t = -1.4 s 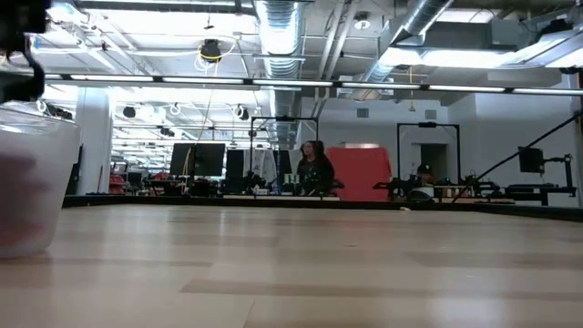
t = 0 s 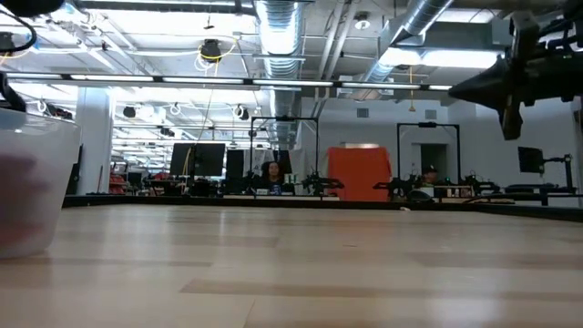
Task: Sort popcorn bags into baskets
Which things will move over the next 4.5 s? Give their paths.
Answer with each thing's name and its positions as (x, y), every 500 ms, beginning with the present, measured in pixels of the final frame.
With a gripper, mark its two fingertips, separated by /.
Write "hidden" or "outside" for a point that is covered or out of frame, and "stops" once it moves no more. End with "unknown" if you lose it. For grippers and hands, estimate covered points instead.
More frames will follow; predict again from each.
robot's left gripper: outside outside outside (58, 18)/outside (94, 53)/(47, 15) stops
robot's right gripper: (447, 91)/(448, 94) (451, 47)/(451, 49) (444, 86)/(443, 89) (446, 88)/(446, 91) (454, 94)/(452, 98) stops

